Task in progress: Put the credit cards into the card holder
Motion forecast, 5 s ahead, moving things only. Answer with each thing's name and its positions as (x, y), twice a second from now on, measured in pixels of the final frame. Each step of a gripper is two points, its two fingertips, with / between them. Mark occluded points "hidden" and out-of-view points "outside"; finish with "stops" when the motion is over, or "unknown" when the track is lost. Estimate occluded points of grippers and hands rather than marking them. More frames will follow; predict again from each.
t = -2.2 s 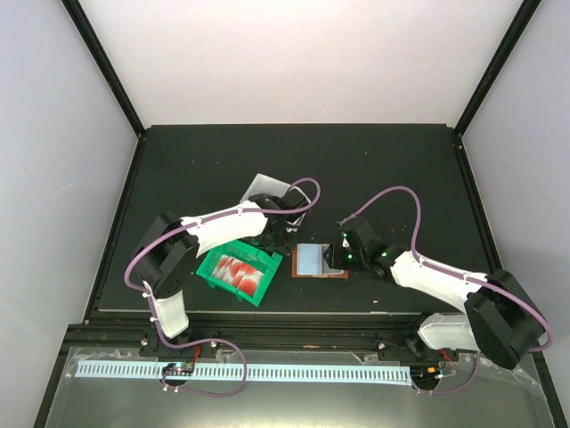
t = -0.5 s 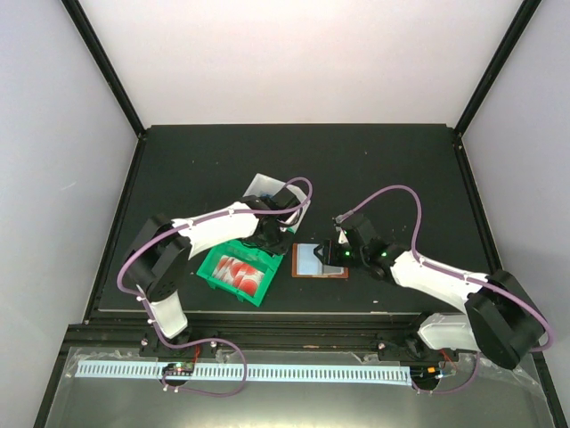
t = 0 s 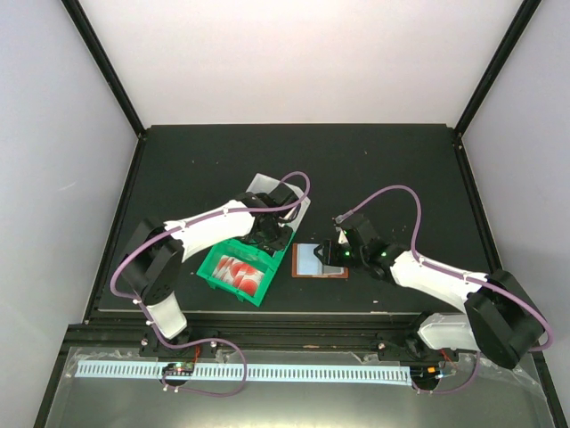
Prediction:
green and white card bin: (255, 239) (255, 239) (255, 239) (255, 239) (255, 239) (255, 239) (255, 239) (254, 239) (249, 234) (245, 231) (245, 231)
black VIP credit card: hidden hidden hidden hidden hidden hidden (278, 245) (277, 270) (269, 265) (278, 253) (298, 239)
robot's left gripper: (275, 241)/(280, 243) (273, 240)/(279, 242) (276, 241)/(282, 243) (275, 242)/(278, 243) (273, 244)/(276, 245) (272, 236)/(273, 236) (281, 250)/(281, 250) (278, 273)/(279, 273) (261, 265)/(262, 265) (287, 252)/(287, 252) (302, 239)/(303, 239)
robot's right gripper: (314, 252)/(324, 253) (314, 252)/(324, 253) (314, 252)/(325, 254) (314, 252)/(325, 254) (314, 253)/(325, 254) (313, 251)/(324, 252) (313, 253)/(325, 254) (317, 256)/(330, 258) (317, 256)/(330, 258) (296, 244)/(310, 245) (301, 229)/(304, 230)

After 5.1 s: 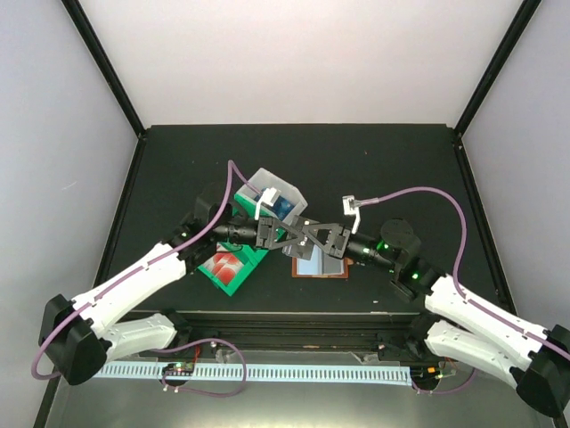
black VIP credit card: (301, 237) (302, 236) (303, 236) (305, 233) (305, 230) (304, 232) (315, 242) (332, 258) stops
black VIP credit card: (299, 238) (298, 236) (296, 236) (295, 233) (292, 231) (287, 232) (281, 238) (282, 263) stops
robot's left gripper: (302, 237)/(303, 237) (299, 233)/(300, 232) (297, 232)/(297, 232) (297, 228)/(297, 228) (295, 225)/(295, 224) (283, 226)/(283, 225) (278, 229)/(278, 228) (284, 264)/(284, 264) stops
robot's right gripper: (303, 229)/(305, 229) (310, 229)/(311, 229) (306, 228)/(307, 228) (305, 231)/(308, 232) (309, 236)/(309, 237) (318, 238)/(318, 238) (323, 242)/(323, 242) (336, 265)/(336, 265) stops

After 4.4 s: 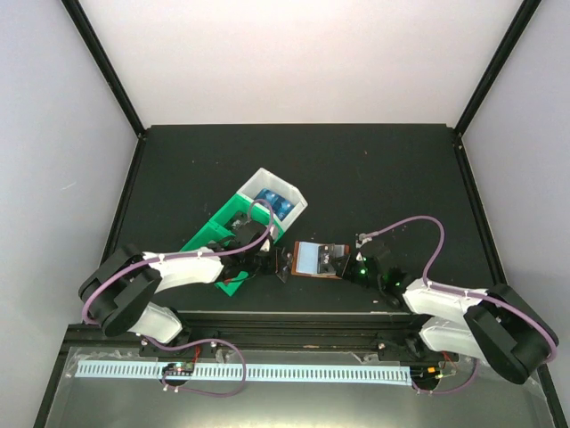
black VIP credit card: (330, 259) (331, 259) (330, 259) (323, 259) (315, 258) stops
black VIP credit card: (283, 265) (284, 265) (285, 264) (285, 264) (285, 263) (285, 260) (289, 253) (297, 243) (304, 234) stops
robot's left gripper: (285, 264)/(285, 264) (285, 264)/(285, 264) (286, 263)/(286, 263) (287, 263)/(287, 263) (287, 263)/(287, 263) (287, 263)/(288, 263) (292, 246)/(293, 246) (301, 235)/(302, 235) (302, 234)/(303, 234) (295, 238)/(296, 239) (292, 240)/(292, 240)
robot's right gripper: (332, 262)/(332, 262) (334, 264)/(334, 264) (336, 265)/(336, 265) (327, 264)/(327, 264) (318, 262)/(318, 262) (321, 258)/(331, 263) (316, 251)/(328, 252) (308, 245)/(309, 243) (310, 240)/(310, 240) (310, 239)/(310, 239) (313, 246)/(319, 245)

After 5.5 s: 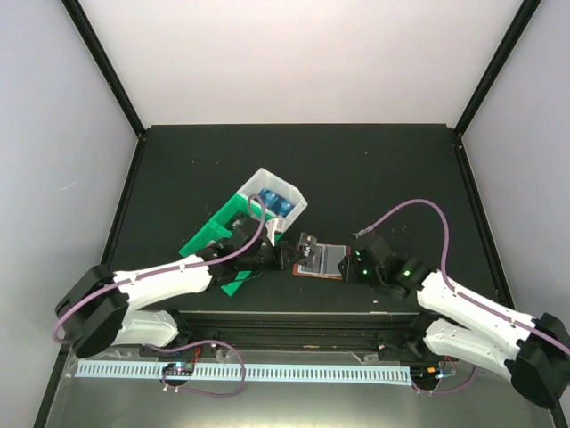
black VIP credit card: (306, 250) (310, 256) (313, 256) (316, 255) (317, 254) (314, 255) (311, 256) stops
robot's left gripper: (302, 255)/(302, 255) (308, 263)/(308, 263) (311, 264)/(312, 264) (315, 260)/(315, 259) (319, 260)/(319, 260) (315, 261)/(315, 261) (309, 261)/(309, 261) (311, 259)/(311, 258) (311, 261)/(311, 261) stops

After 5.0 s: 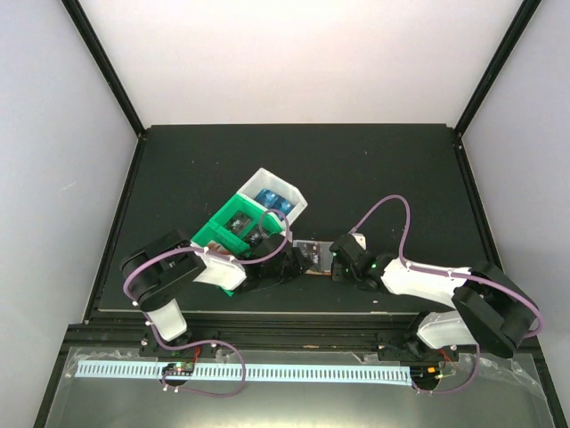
robot's left gripper: (311, 263)/(311, 263) (314, 263)/(315, 262) (309, 265)/(311, 264) (309, 262)/(310, 262) (313, 263)/(314, 263) (313, 266)/(320, 264) (305, 267)/(318, 266) (310, 267)/(322, 268) (301, 266)/(316, 268) (300, 256)/(317, 257) (308, 255)/(320, 255)

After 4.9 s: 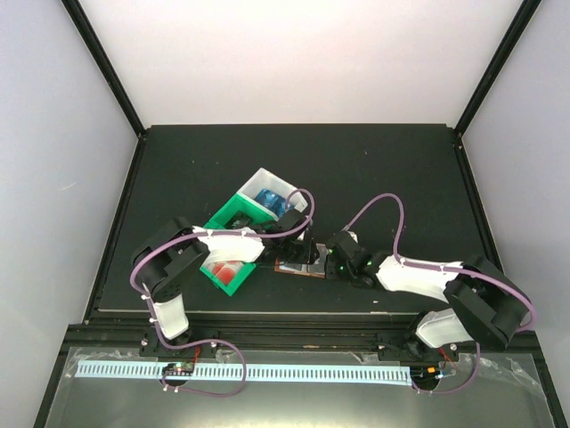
robot's left gripper: (306, 255)/(318, 255) (313, 253)/(323, 253) (293, 245)/(312, 247) (284, 254)/(296, 256) (283, 257)/(294, 258) (284, 257)/(294, 257) (284, 257)/(294, 257) (285, 255)/(297, 255) (284, 255)/(295, 255) (289, 258)/(299, 258) (292, 258)/(300, 258)
robot's right gripper: (327, 266)/(334, 267) (327, 265)/(333, 266) (330, 267)/(337, 268) (336, 266)/(343, 267) (317, 259)/(323, 259) (304, 261)/(308, 261) (306, 262)/(308, 262) (306, 262)/(308, 262) (306, 262)/(308, 262) (305, 262)/(308, 262) (309, 256)/(315, 256)

